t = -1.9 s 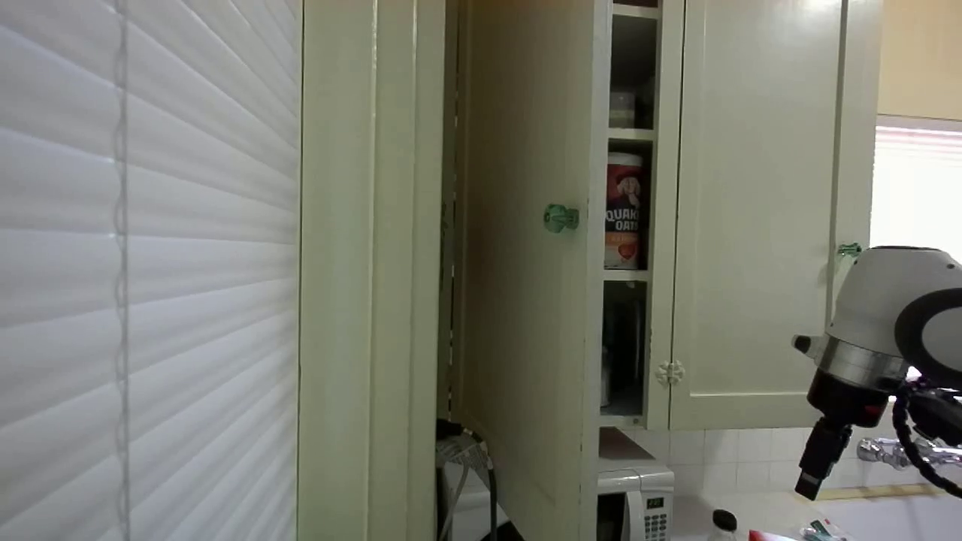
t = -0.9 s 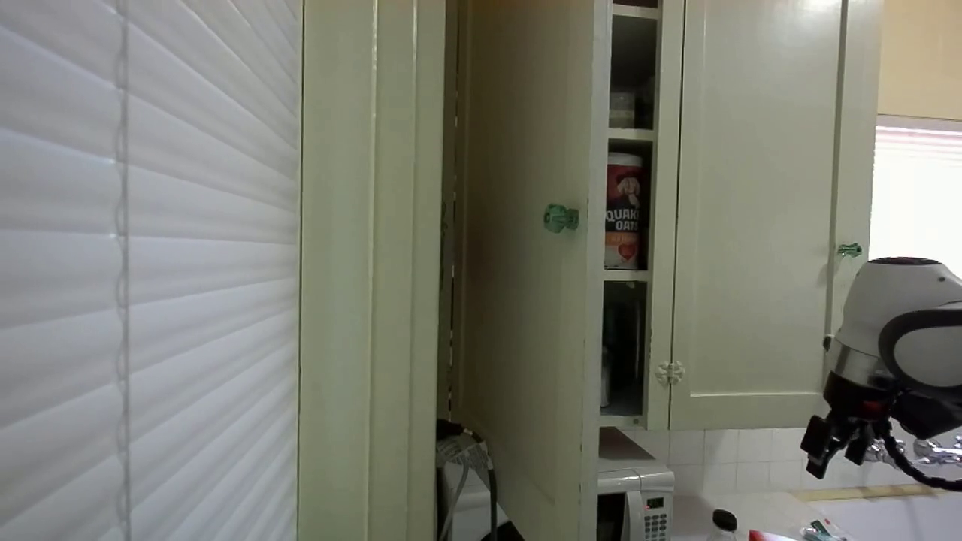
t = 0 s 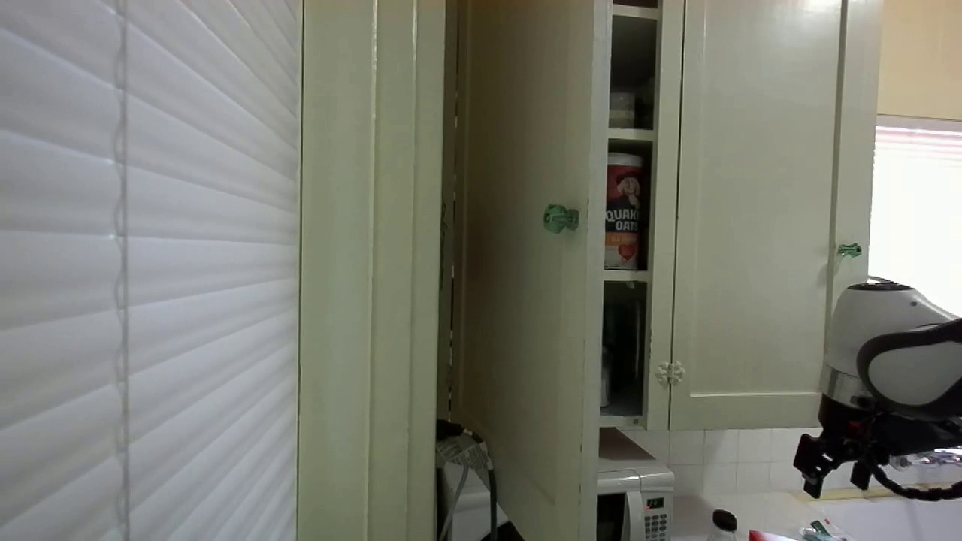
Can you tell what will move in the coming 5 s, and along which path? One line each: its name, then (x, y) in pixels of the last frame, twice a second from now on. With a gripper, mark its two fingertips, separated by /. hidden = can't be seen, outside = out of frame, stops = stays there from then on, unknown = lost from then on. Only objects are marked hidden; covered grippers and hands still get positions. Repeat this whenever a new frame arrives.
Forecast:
gripper: (856, 485)/(813, 494) (849, 521)/(799, 522) outside outside outside outside outside outside outside outside outside

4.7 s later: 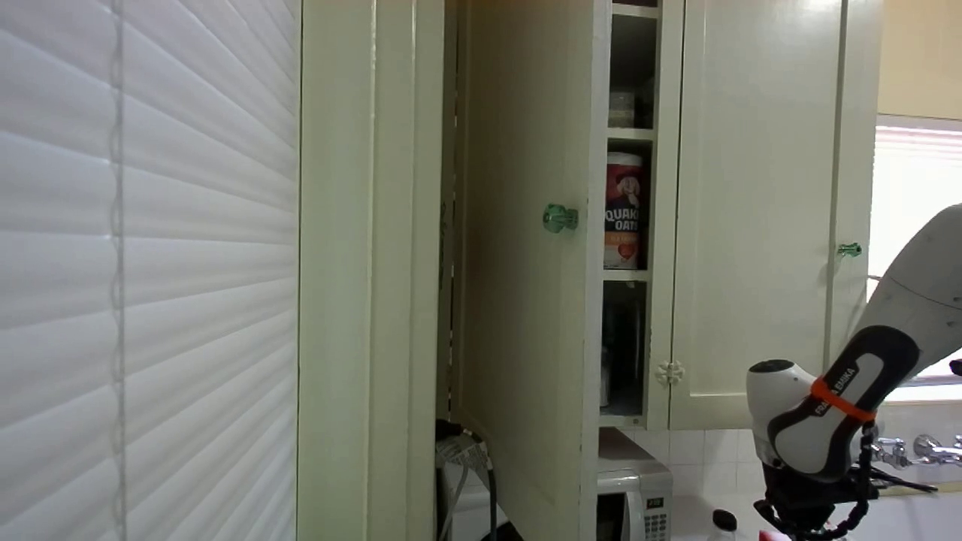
gripper: outside outside (815, 530)/(770, 532) (816, 528)/(766, 531) (809, 533)/(758, 533) (799, 533)/(749, 530) (802, 533)/(751, 529) (793, 539)/(743, 533) outside/(756, 535) outside outside

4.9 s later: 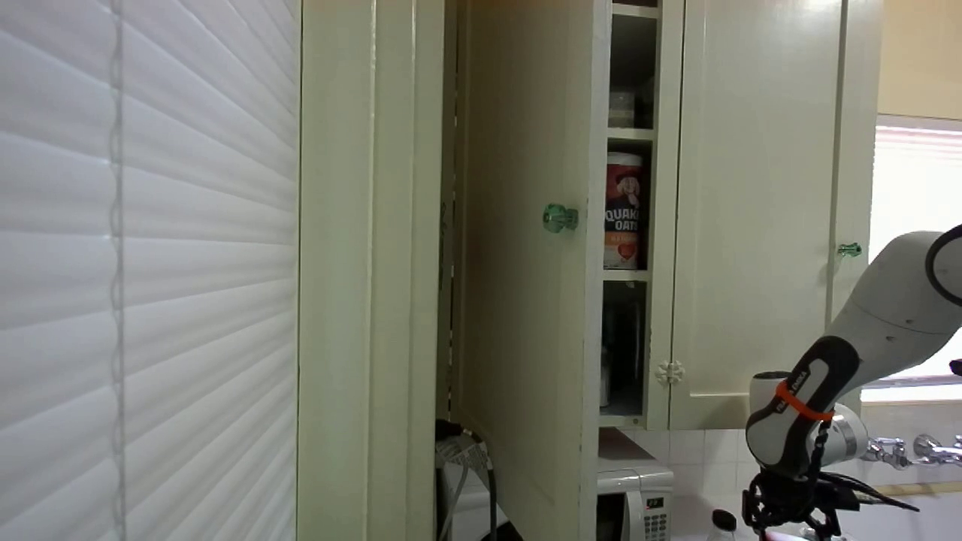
white and red box: (788, 537) (789, 536) (791, 535) (796, 533) (814, 530) (843, 525) (891, 519) stops
gripper: outside outside outside outside/(774, 539) (833, 539)/(781, 536) (851, 527)/(797, 523) (889, 531)/(831, 526) (912, 536)/(854, 530) (886, 539)/(862, 538) outside outside

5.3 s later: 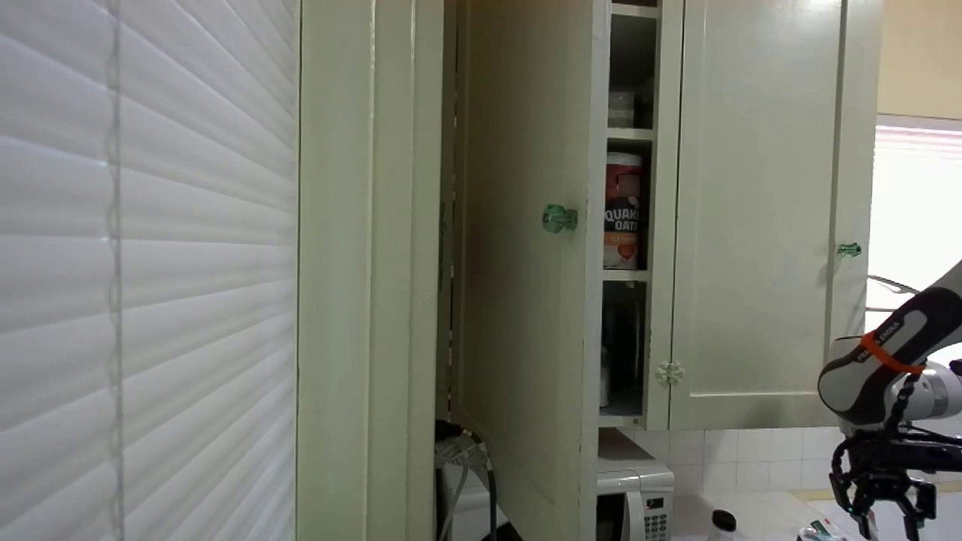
gripper: outside/(871, 538) (887, 505)/(835, 503) (856, 501)/(823, 508) (816, 502)/(805, 519) (801, 523)/(799, 531) outside outside outside outside outside outside

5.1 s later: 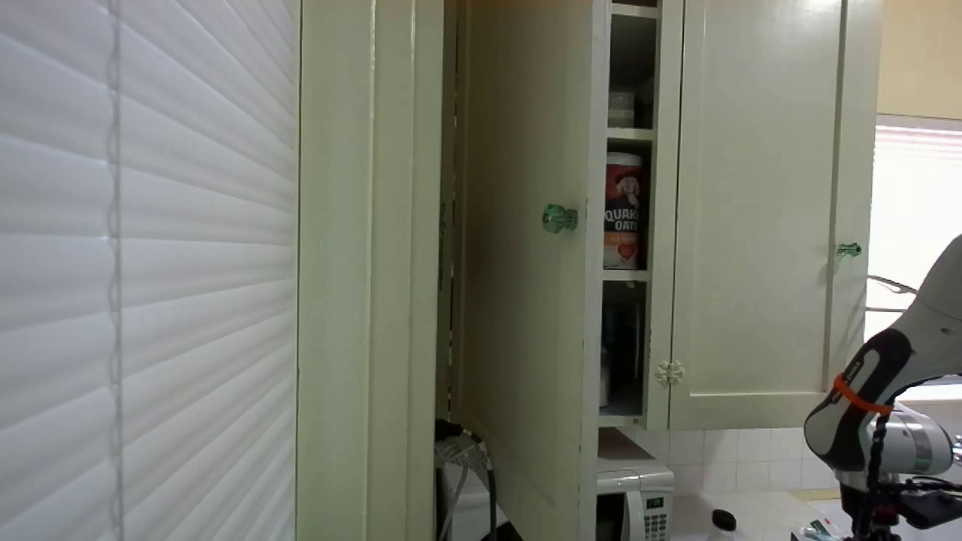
white and red box: (893, 523) (878, 526) (844, 531) (829, 534) stops

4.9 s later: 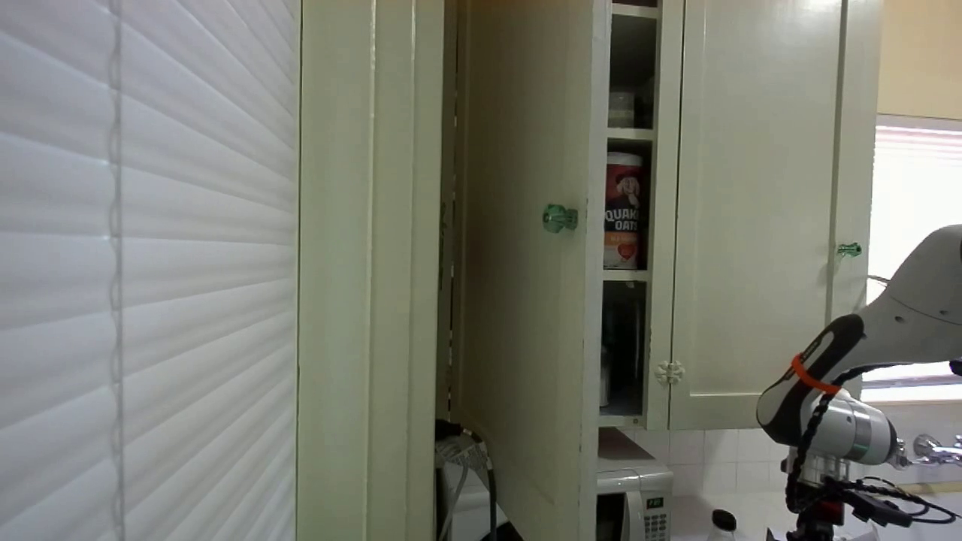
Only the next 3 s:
gripper: outside outside outside outside (814, 531)/(775, 532) (827, 527)/(779, 525) (828, 527)/(779, 524)

